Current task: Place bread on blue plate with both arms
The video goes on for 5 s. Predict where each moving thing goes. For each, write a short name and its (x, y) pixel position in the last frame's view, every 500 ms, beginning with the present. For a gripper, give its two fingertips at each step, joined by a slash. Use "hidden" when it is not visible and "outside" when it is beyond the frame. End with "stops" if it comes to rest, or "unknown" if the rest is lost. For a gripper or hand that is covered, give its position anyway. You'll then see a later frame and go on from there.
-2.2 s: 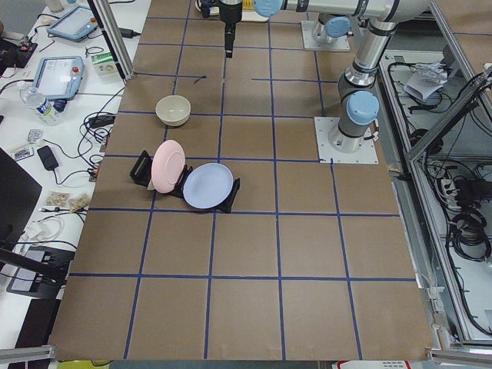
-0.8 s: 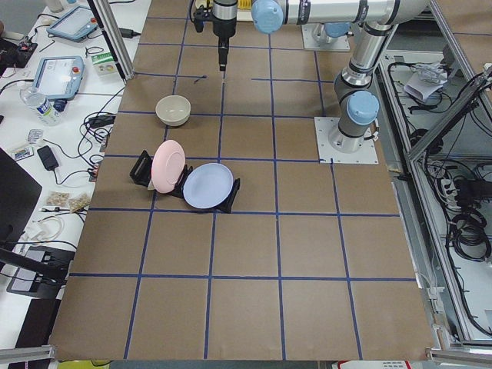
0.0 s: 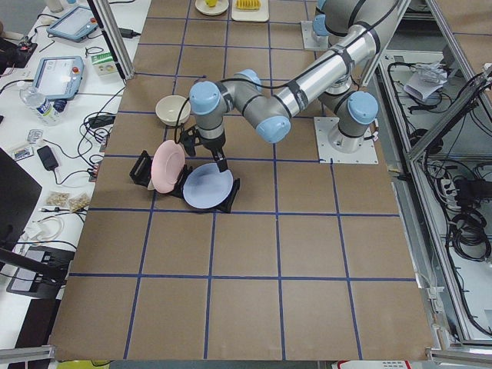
blue plate: (208, 185) (208, 185) (208, 184) (207, 182) (207, 182) (213, 163) (221, 136) (228, 109) (226, 96) (224, 83) (223, 75)
right gripper: (222, 171)/(225, 169) (216, 195)/(220, 191) (213, 209)/(216, 204) (214, 207)/(216, 204) (216, 207)/(218, 204) (220, 188)/(223, 185) (227, 160)/(229, 158) (233, 133)/(236, 130) (235, 116)/(237, 113) (236, 99)/(238, 96) (236, 85)/(237, 82)

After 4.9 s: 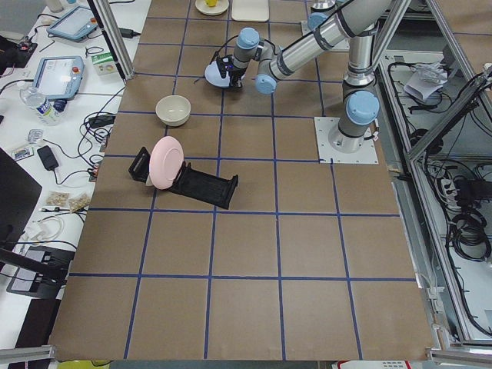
yellow ridged bread: hidden hidden hidden hidden hidden (224, 59) (223, 71) stops
right gripper: (238, 87)/(238, 84) (233, 80)/(234, 77) (229, 74)/(229, 70) (229, 68)/(229, 65) (231, 62)/(231, 60) (233, 57)/(233, 54) (232, 56)/(232, 54) (232, 57)/(232, 54) stops
left gripper: outside outside outside outside outside (224, 63)/(224, 58) (223, 75)/(222, 70) (223, 79)/(221, 72) (224, 68)/(222, 61) (226, 51)/(225, 46) (228, 35)/(228, 31)

